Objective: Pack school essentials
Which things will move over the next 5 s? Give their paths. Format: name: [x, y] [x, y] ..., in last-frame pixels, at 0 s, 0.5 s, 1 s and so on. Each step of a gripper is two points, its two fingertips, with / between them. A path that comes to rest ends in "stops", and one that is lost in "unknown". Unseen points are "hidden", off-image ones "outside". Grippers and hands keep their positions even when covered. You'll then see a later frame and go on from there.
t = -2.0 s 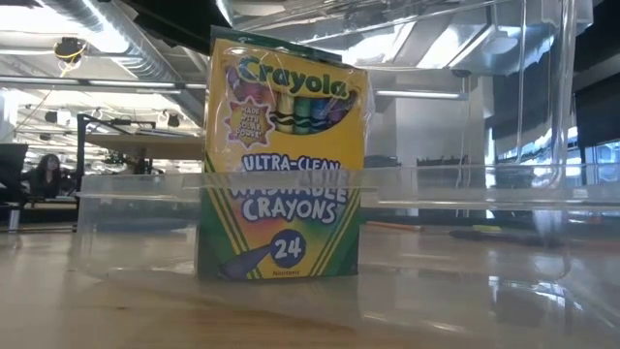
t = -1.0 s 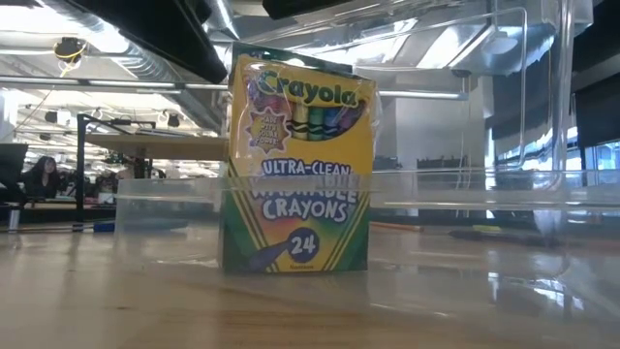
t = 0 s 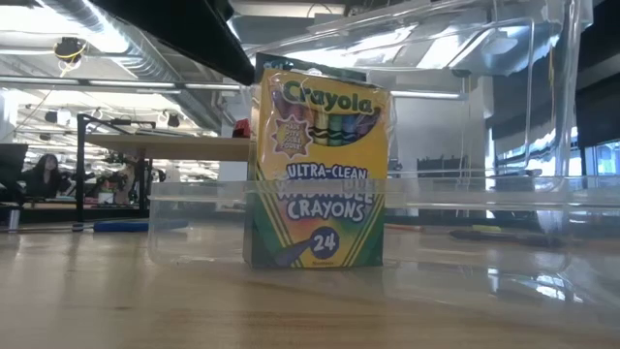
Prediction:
yellow and green Crayola crayon box: [319, 168] [319, 168] [319, 168] [319, 168] [343, 168] [362, 168] [371, 167] [369, 132] [360, 73] [351, 15] [344, 31]
clear plastic case with hinged lid: [396, 173] [395, 173] [394, 173] [394, 173] [405, 175] [412, 176] stops
robot's left gripper: [253, 79]/[243, 71] [275, 80]/[269, 78] [284, 89]/[281, 88] [286, 92]/[284, 91] [286, 92]/[284, 91] [286, 92]/[283, 91] [286, 92]/[283, 91] [286, 92]/[283, 91] [271, 90]/[264, 90] [265, 87]/[256, 86] [264, 88]/[254, 88]
robot's right gripper: outside outside outside/[311, 17] [314, 45]/[312, 55] [323, 67]/[319, 76] [334, 81]/[332, 83] [337, 78]/[336, 79] [320, 21]/[320, 21] outside outside outside

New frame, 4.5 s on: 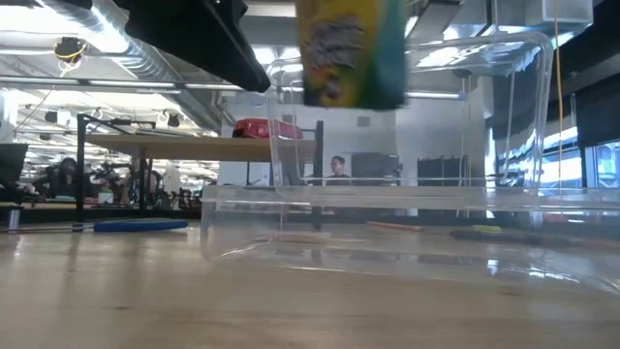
yellow and green Crayola crayon box: [351, 15] [344, 31] [338, 48] [327, 85] [325, 113] [327, 135] [330, 148] [331, 159] [317, 170] [344, 174] [354, 175]
robot's left gripper: [265, 87]/[256, 86] [264, 88]/[254, 88] [229, 81]/[203, 68] [233, 62]/[205, 43] [232, 61]/[203, 42] [231, 66]/[202, 48] [288, 103]/[276, 98] [297, 104]/[289, 99] [306, 94]/[298, 88] [309, 98]/[303, 92] [310, 90]/[302, 86]
robot's right gripper: outside outside outside outside [332, 19]/[332, 19] [331, 49]/[331, 49] [330, 56]/[330, 56] [329, 62]/[340, 70] [319, 55]/[353, 81] [328, 16]/[359, 44] outside/[371, 15]

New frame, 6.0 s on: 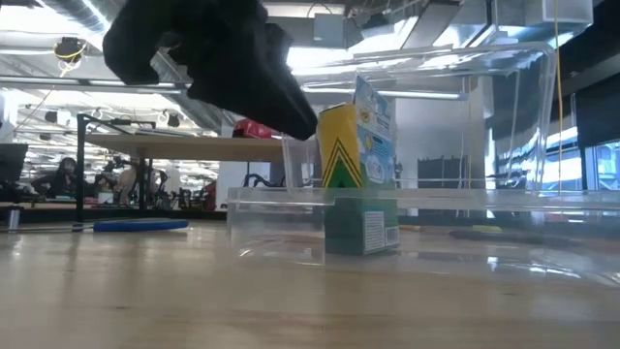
yellow and green Crayola crayon box: [359, 176] [363, 176] [364, 177] [364, 177] [370, 177] [380, 177] [389, 177] [402, 178] [405, 179] [399, 179] [400, 179]
clear plastic case with hinged lid: [424, 177] [424, 177] [429, 177] [429, 177] [434, 177] [442, 176] [450, 175] [457, 175] [463, 174] stops
robot's left gripper: [317, 129]/[310, 135] [341, 109]/[336, 108] [318, 94]/[309, 95] [313, 137]/[303, 142] [322, 137]/[314, 141] [328, 150]/[321, 155] [356, 122]/[352, 123] [381, 129]/[376, 130] [399, 104]/[395, 103] [374, 71]/[368, 69] [358, 132]/[352, 136]

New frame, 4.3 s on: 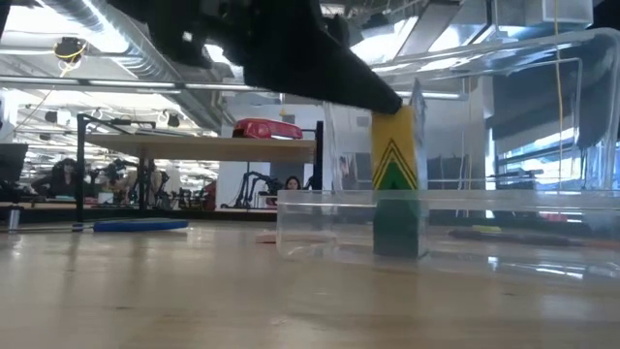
yellow and green Crayola crayon box: [399, 179] [398, 179] [402, 179] [413, 179] [439, 179] [447, 179] [442, 180] [442, 180] [442, 180] [448, 180] [456, 179]
clear plastic case with hinged lid: [467, 174] [467, 174] [467, 174] [470, 174] [491, 174] [497, 174] stops
robot's left gripper: [395, 100]/[390, 99] [348, 113]/[340, 115] [372, 136]/[367, 140] [399, 114]/[395, 115] [419, 131]/[414, 134] [425, 121]/[419, 125] [424, 126]/[419, 130] [424, 126]/[419, 130] [424, 126]/[419, 131] [410, 147]/[403, 153] [410, 147]/[403, 153]
robot's right gripper: outside outside outside outside outside outside outside outside [447, 50]/[449, 64] [472, 78]/[471, 84] [540, 87]/[531, 98]

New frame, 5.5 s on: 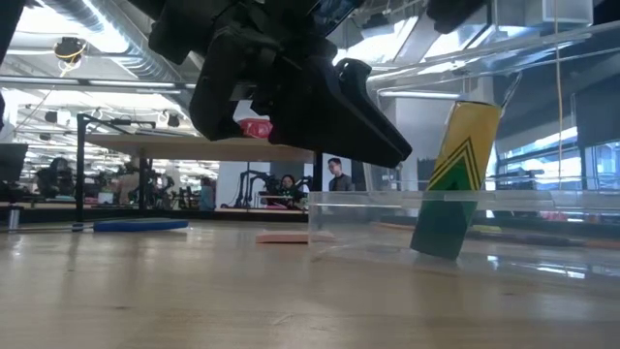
yellow and green Crayola crayon box: [456, 179] [456, 179] [456, 179] [465, 180] [518, 220] [549, 243] [544, 243] [530, 243] [521, 242] stops
clear plastic case with hinged lid: [497, 174] [497, 174] [497, 174] [502, 174] [501, 173] [500, 173] [488, 173] [456, 175] stops
robot's left gripper: [404, 155]/[396, 161] [404, 156]/[395, 162] [398, 163]/[388, 171] [391, 171]/[380, 179] [383, 180]/[372, 188] [374, 190]/[362, 198] [366, 193]/[353, 200] [352, 194]/[335, 198] [313, 105]/[306, 93] [177, 115]/[179, 109] [174, 160]/[183, 158]
robot's right gripper: [438, 22]/[444, 33] [441, 62]/[443, 67] [444, 84]/[443, 86] [478, 102]/[471, 102] [537, 104]/[520, 110] [575, 86]/[550, 98] [533, 59]/[522, 66] [470, 61]/[465, 60] outside outside outside

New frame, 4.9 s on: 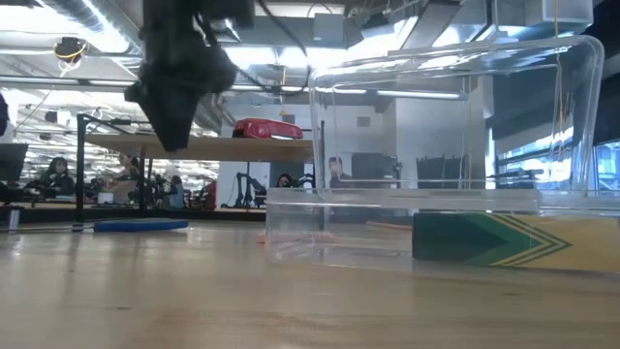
blue-handled scissors: [110, 227] [110, 227] [110, 227] [110, 227] [110, 227] [111, 226] [89, 222] [40, 201] [24, 165] [69, 130] [114, 96]
robot's left gripper: [172, 152]/[181, 149] [175, 188]/[184, 188] [172, 210]/[180, 213] [171, 219]/[177, 223] [160, 230]/[165, 233] [165, 232]/[165, 232] [149, 223]/[149, 223] [97, 188]/[97, 188] [61, 137]/[60, 136] [114, 31]/[113, 29] [158, 3]/[157, 1]

